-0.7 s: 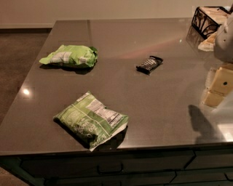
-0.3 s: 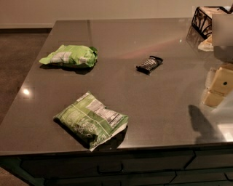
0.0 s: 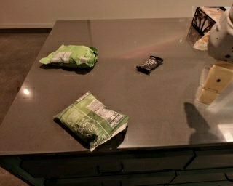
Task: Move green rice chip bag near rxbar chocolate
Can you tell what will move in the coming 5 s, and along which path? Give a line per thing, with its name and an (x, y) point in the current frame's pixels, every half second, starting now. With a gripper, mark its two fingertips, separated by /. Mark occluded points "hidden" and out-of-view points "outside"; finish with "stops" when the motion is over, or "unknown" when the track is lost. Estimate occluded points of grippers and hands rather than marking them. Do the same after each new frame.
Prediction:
green rice chip bag: (71, 57) (71, 57) (71, 57) (71, 57) (71, 57) (71, 57) (71, 57) (71, 57) (71, 57) (74, 57) (86, 54)
robot gripper: (199, 108)/(199, 88) (169, 92)/(171, 75) (141, 80)/(145, 65) (116, 73)/(120, 58) (97, 70)/(103, 56) (87, 70)/(93, 54) (82, 69)/(88, 54) (78, 69)/(85, 54) (78, 66)/(83, 55) (82, 62)/(84, 56) (93, 56)/(95, 53)

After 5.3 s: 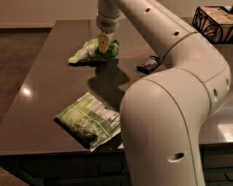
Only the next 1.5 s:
green rice chip bag: (96, 52) (114, 49) (122, 49) (126, 49)
robot gripper: (102, 53)/(104, 50) (119, 51)/(121, 47) (128, 51)/(129, 47) (132, 52)/(133, 48)

